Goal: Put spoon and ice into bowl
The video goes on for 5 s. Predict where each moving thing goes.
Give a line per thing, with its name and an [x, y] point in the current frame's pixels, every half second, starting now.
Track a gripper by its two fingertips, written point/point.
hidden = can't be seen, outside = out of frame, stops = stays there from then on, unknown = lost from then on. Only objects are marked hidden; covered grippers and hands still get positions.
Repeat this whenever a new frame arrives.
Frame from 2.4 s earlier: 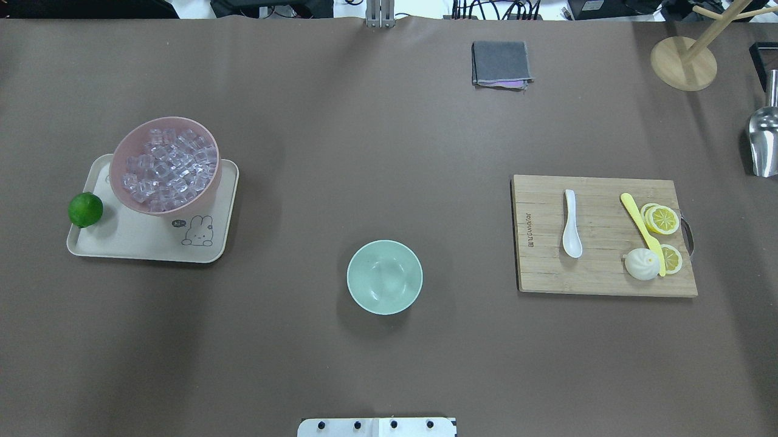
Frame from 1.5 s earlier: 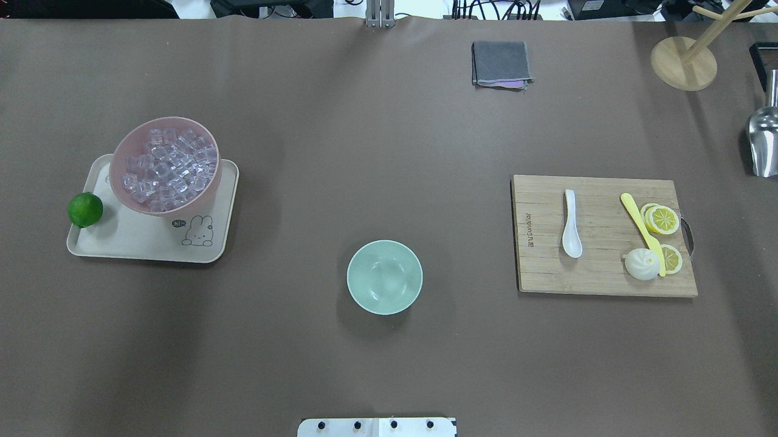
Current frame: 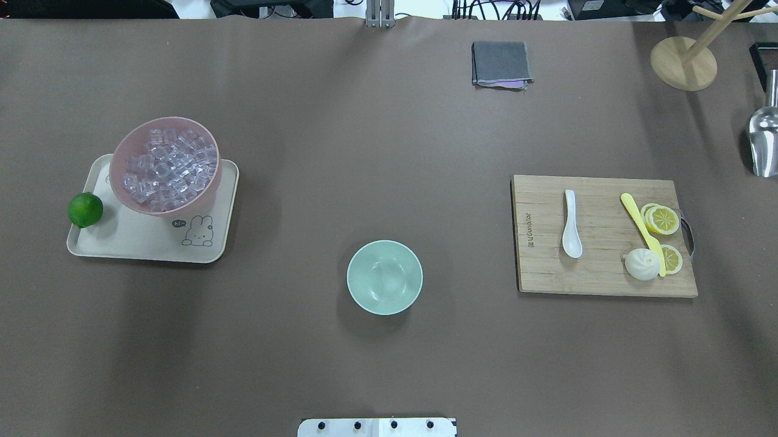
clear ice cube: [159, 194] [159, 194] [159, 194] [159, 194] [159, 194] [159, 195] [160, 196] [160, 197] [168, 190] [183, 182] [265, 197]
robot's left gripper: outside outside/[15, 123] [79, 115]/[113, 152] [123, 150]/[147, 180] [133, 165]/[152, 191] [139, 171]/[155, 196] [140, 174]/[154, 197] [150, 183]/[158, 199] [156, 180]/[162, 190] [180, 162]/[188, 171] [252, 170]/[262, 173]
robot's right gripper: outside [690, 165]/[736, 156] [628, 178]/[675, 171] [613, 186]/[660, 178] [612, 187]/[659, 179] [611, 187]/[659, 179] [611, 187]/[658, 179] [611, 187]/[658, 179] [611, 187]/[658, 179] [610, 188]/[657, 180] [605, 192]/[652, 186]

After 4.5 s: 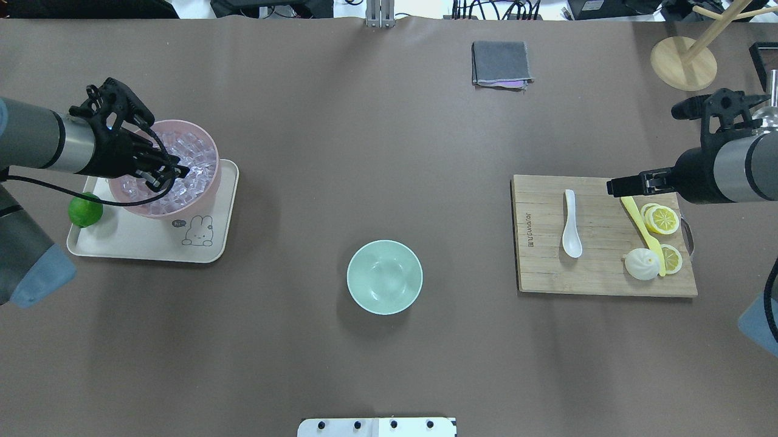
clear ice cube: [179, 181] [260, 197] [310, 220] [337, 248] [365, 276] [378, 289] stops
robot's left gripper: [178, 163]/[186, 172] [247, 168]/[257, 171] [342, 235]/[353, 236] [371, 274]/[382, 275] [377, 275]/[387, 276] [374, 270]/[390, 271] [336, 238]/[376, 243] [186, 172]/[221, 176] [18, 139]/[54, 148] outside/[24, 146] outside/[22, 146]
robot's right gripper: [610, 188]/[657, 180] [605, 192]/[653, 185] [599, 195]/[647, 193] [592, 190]/[638, 190] [590, 187]/[637, 186] [588, 186]/[634, 185] [579, 179]/[624, 181] [575, 183]/[620, 188] [564, 197]/[604, 202] [562, 207]/[592, 211] [565, 209]/[583, 211]

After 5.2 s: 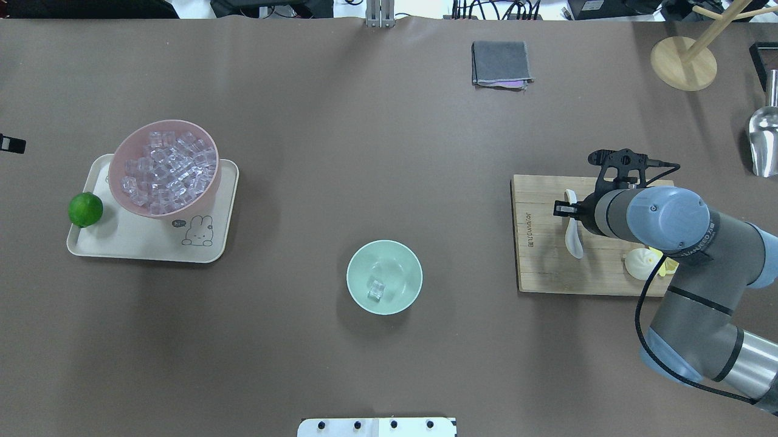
white ceramic spoon: [573, 228] [570, 229] [554, 223] [500, 227] hidden hidden hidden hidden [395, 272] stops
robot's left gripper: outside/[22, 146] outside/[21, 147] outside/[21, 148] outside outside outside outside outside outside outside outside
robot's right gripper: [567, 210]/[578, 211] [566, 212]/[574, 213] [552, 205]/[560, 207] [507, 205]/[515, 208] [454, 234]/[461, 239] [418, 239]/[424, 244] [409, 238]/[421, 247] [398, 219]/[438, 241] [432, 179]/[483, 195] [500, 149]/[555, 150] [647, 146]/[700, 133]

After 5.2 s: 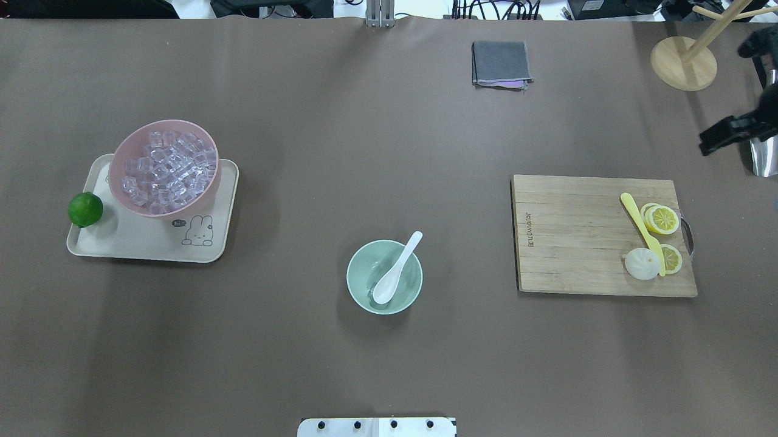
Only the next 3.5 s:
robot's right gripper: [703, 151]/[756, 137] outside outside outside outside stops

